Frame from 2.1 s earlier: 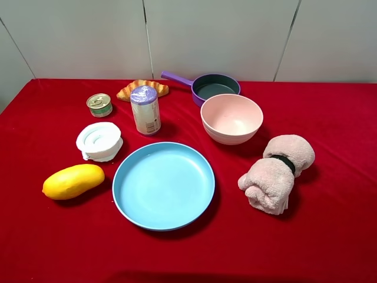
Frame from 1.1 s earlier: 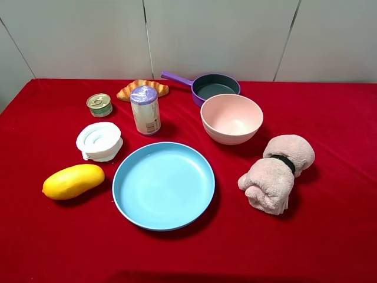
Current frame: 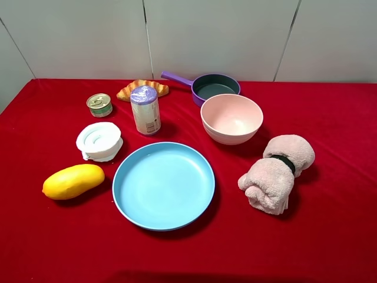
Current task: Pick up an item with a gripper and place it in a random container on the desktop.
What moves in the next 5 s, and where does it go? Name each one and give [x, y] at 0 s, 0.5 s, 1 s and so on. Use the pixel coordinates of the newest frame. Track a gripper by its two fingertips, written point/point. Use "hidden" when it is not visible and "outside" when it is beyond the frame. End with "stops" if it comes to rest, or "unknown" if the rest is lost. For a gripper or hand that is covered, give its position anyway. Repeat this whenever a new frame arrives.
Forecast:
black gripper: outside outside outside outside [22, 58]/[24, 52] [41, 60]/[44, 54] [73, 64]/[76, 57] [105, 67]/[109, 60] [127, 75]/[130, 68] [134, 86]/[137, 78] [140, 94]/[143, 84]

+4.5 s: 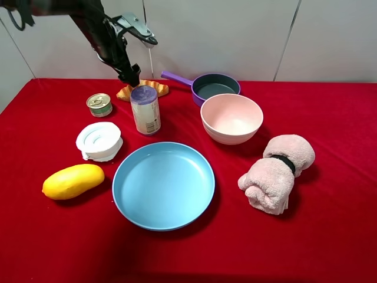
croissant: [143, 91] [143, 91] [143, 91] [143, 91] [143, 91] [143, 91] [143, 91] [141, 88] [134, 79] [128, 60] [125, 38]
black gripper: [134, 86]/[137, 78] [140, 94]/[143, 84] [140, 98]/[141, 86] [140, 99]/[140, 87] [140, 99]/[140, 87] [142, 97]/[142, 88] [142, 96]/[143, 88] [140, 94]/[141, 86] [134, 85]/[136, 77] [129, 66]/[130, 57] [125, 44]/[126, 36]

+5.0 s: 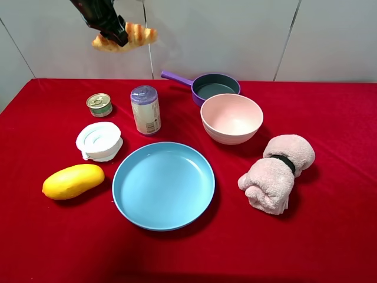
croissant: [124, 38] [135, 31] [154, 35] [176, 44] [186, 50] [176, 77] [169, 104] [162, 130] [160, 149] [158, 161] [157, 171]
black gripper: [124, 45]/[125, 37] [134, 38]/[134, 30] [151, 42]/[152, 33] [172, 52]/[173, 42] [181, 57]/[183, 46] [172, 83]/[175, 72] [166, 110]/[169, 99] [160, 138]/[163, 127] [158, 160]/[161, 146] [156, 175]/[158, 160] [156, 187]/[158, 171]

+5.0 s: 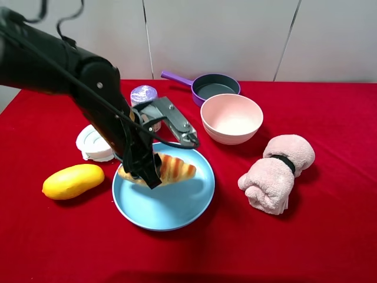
croissant: [157, 170] [158, 177] [158, 177] [158, 182] stops
black gripper: [156, 186]/[158, 170] [158, 193]/[160, 177] [158, 193]/[160, 177] [162, 195]/[166, 178] [164, 193]/[169, 177] [165, 182]/[170, 165] [153, 166]/[154, 146] [110, 159]/[106, 136] [53, 189]/[50, 171] [1, 224]/[0, 211] [1, 245]/[0, 232]

